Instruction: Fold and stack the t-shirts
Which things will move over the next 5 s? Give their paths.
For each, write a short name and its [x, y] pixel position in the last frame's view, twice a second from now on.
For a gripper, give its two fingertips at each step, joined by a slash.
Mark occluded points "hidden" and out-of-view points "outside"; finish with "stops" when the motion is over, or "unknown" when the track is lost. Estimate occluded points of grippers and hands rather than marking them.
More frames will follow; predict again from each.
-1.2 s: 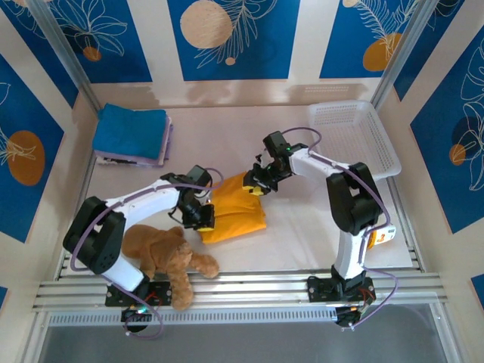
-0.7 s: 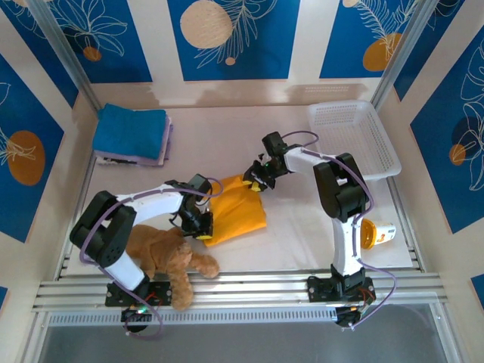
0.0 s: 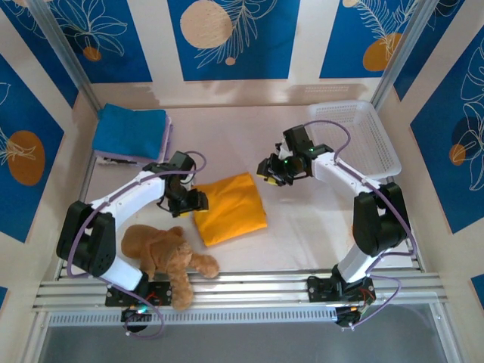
folded orange t-shirt: [229, 209] [229, 209] [237, 208] [235, 197] [216, 175] [199, 152] [184, 128] [167, 113] [152, 109] [152, 116] [144, 118]
robot's left gripper: [189, 214]/[204, 210] [194, 217]/[207, 213] [210, 216]/[214, 215] [211, 192]/[211, 192] [196, 160]/[196, 160] [189, 134]/[189, 134] [178, 117]/[178, 117] [155, 100]/[155, 100] [133, 99]/[133, 99] [136, 104]/[136, 104] [125, 108]/[125, 108]
robot's right gripper: [258, 174]/[266, 179] [269, 178]/[276, 183] [275, 182]/[282, 187] [283, 185]/[290, 191] [286, 186]/[295, 193] [287, 187]/[298, 195] [289, 180]/[301, 188] [290, 174]/[302, 182] stops

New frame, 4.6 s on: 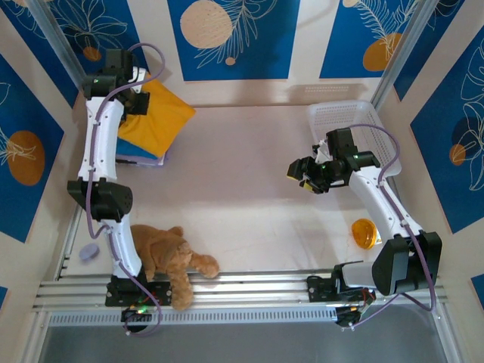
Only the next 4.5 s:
folded orange t-shirt: [153, 117] [142, 118] [136, 120] [132, 123] [131, 127] stops
robot's left gripper: [136, 107]/[136, 107] [122, 108]/[122, 108] [114, 111]/[114, 111] [107, 118]/[107, 118] [107, 126]/[108, 126] [85, 129]/[112, 123] [94, 128]/[121, 118] [142, 158]/[169, 158] [144, 174]/[170, 176] [144, 178]/[170, 180]
robot's right gripper: [288, 176]/[301, 184] [288, 176]/[300, 184] [286, 173]/[299, 181] [280, 172]/[293, 180] [277, 168]/[291, 175] [277, 166]/[294, 175] [289, 164]/[313, 170] [305, 180]/[332, 179] [309, 175]/[334, 174] [305, 172]/[330, 170]

